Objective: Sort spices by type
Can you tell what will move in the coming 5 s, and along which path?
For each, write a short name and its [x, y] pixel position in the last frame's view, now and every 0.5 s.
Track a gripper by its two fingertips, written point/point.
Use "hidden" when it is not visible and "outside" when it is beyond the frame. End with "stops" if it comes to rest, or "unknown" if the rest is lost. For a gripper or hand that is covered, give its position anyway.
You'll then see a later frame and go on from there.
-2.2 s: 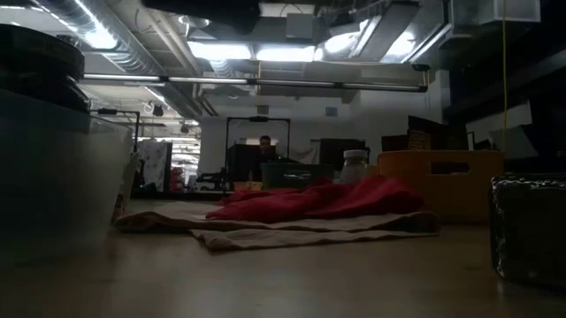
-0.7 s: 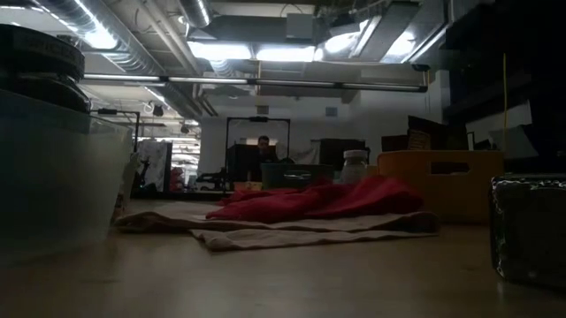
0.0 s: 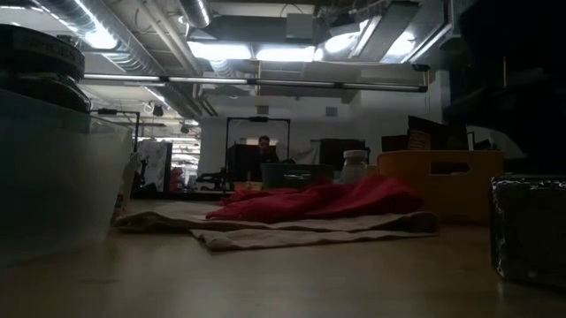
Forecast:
square glass jar of green herbs: [547, 231] [541, 231] [504, 233] [485, 234] stops
right gripper: [553, 199]/[564, 212] [550, 212]/[564, 225] [542, 212]/[563, 230] [538, 208]/[562, 228] [516, 203]/[564, 221] [500, 211]/[564, 228] [492, 223]/[563, 240] [491, 225]/[562, 243] [494, 225]/[563, 243] [496, 225]/[564, 243] [485, 226]/[564, 244]

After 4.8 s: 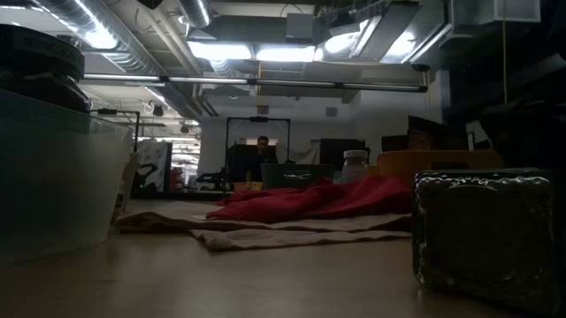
square glass jar of green herbs: [486, 238] [486, 238] [485, 238] [483, 237] [476, 235] [439, 180] [381, 89] [316, 32] [279, 18] [343, 72] [349, 79]
left gripper: outside outside outside [170, 21]/[287, 11] [170, 21]/[287, 11] outside outside outside outside [274, 30]/[305, 0] [285, 92]/[318, 64]
right gripper: [491, 225]/[564, 243] [475, 227]/[564, 244] [459, 228]/[564, 246] [445, 230]/[561, 247] [437, 230]/[547, 247] [416, 178]/[509, 186] [387, 92]/[455, 85] [346, 39]/[394, 27] [327, 22]/[367, 13] [367, 40]/[395, 55] [371, 44]/[398, 62]

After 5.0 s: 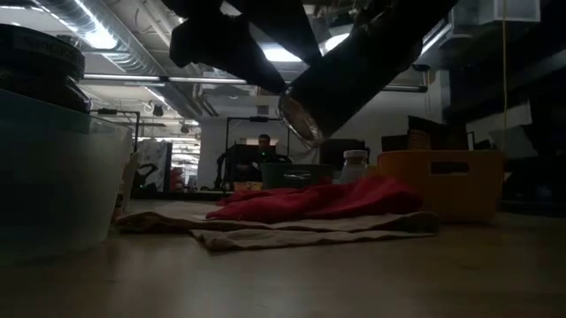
square glass jar of green herbs: [349, 79] [366, 85] [373, 87] [365, 80] [352, 67] [339, 54] [304, 19] hidden hidden hidden hidden
left gripper: [285, 92]/[318, 64] [295, 76]/[328, 40] [319, 64]/[351, 23] [341, 58]/[371, 20] [326, 58]/[358, 27] [311, 58]/[346, 33] outside outside outside outside outside
right gripper: [371, 44]/[398, 62] [371, 41]/[412, 59] [371, 36]/[419, 54] [371, 27]/[417, 43] [371, 18]/[413, 30] [371, 8]/[410, 16] outside outside outside outside outside

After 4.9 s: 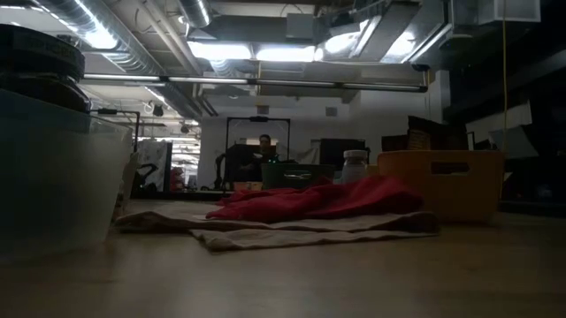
square glass jar of green herbs: hidden [2, 44] [4, 79] [4, 106] [4, 110] [4, 110] [4, 110] [3, 110] [3, 110] hidden hidden
spice jar with black labelled lid: [31, 133] [31, 133] [31, 133] [36, 135] [36, 135] [37, 135] [38, 136] [40, 137] [40, 137] [45, 140] [47, 140]
right gripper: outside outside outside outside [331, 25]/[329, 0] [226, 71]/[205, 28] [188, 86]/[154, 44] [149, 101]/[102, 59] [127, 114]/[57, 72] [98, 93]/[31, 31] [86, 82]/[17, 11]

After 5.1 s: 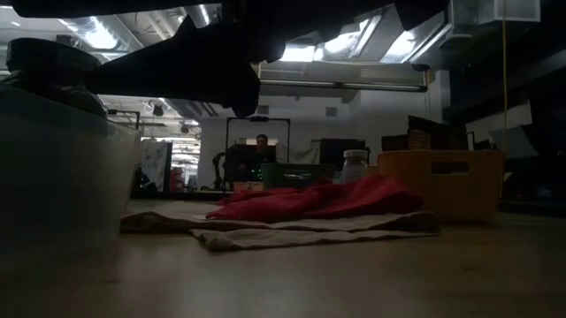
right gripper: [84, 81]/[14, 9] [207, 47]/[178, 4] [305, 19]/[310, 0] outside outside outside outside outside outside outside outside

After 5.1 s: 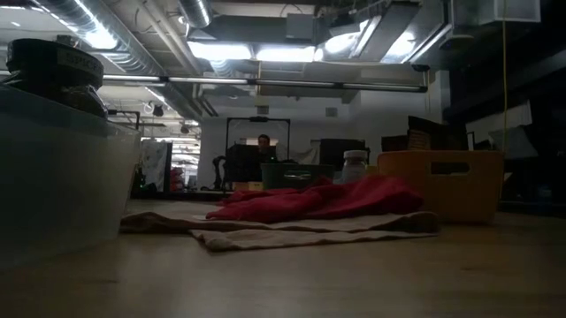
right gripper: outside outside outside [501, 74]/[519, 68] [445, 92]/[468, 91] [423, 110]/[449, 113] [432, 136]/[458, 138] [433, 159]/[460, 159] [433, 168]/[462, 168] [439, 172]/[456, 172] [441, 173]/[455, 173]

